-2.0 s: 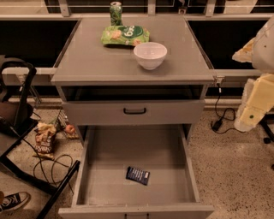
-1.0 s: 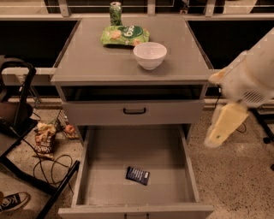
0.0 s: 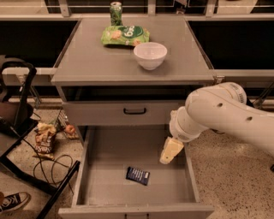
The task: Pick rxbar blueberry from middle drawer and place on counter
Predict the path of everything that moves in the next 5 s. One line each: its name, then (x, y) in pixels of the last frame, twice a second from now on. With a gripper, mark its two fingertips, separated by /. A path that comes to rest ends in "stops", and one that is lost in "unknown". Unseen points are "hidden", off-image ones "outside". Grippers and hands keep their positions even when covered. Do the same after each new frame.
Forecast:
robot gripper with yellow fingers: (163, 161)/(172, 113) (159, 164)/(168, 118) (149, 177)/(158, 134) (141, 186)/(150, 148) (136, 185)/(146, 150) (134, 192)/(143, 157) (133, 195)/(142, 160) (131, 190)/(138, 164) (129, 180)/(133, 168) (130, 181)/(133, 169) (127, 181)/(130, 170)

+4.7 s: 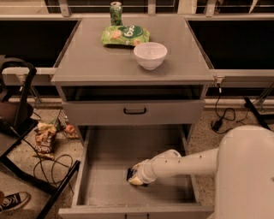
dark blue rxbar blueberry: (138, 177) (133, 176) (129, 176) (123, 162) (114, 124) (105, 85) (97, 65) (91, 56) (89, 53) (88, 53) (90, 60)
robot gripper with yellow fingers: (130, 181)/(133, 170) (125, 180)/(128, 170) (120, 180)/(123, 170) (114, 167)/(116, 158) (104, 130)/(106, 120) (94, 93)/(96, 82) (87, 72)/(88, 62) (83, 63)/(84, 54) (81, 60)/(82, 50) (80, 59)/(82, 50) (80, 63)/(83, 41)

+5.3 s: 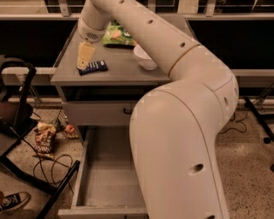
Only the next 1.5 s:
robot gripper with yellow fingers: (81, 68)/(84, 34) (90, 66)/(95, 34) (99, 64)/(107, 34) (105, 63)/(115, 33)

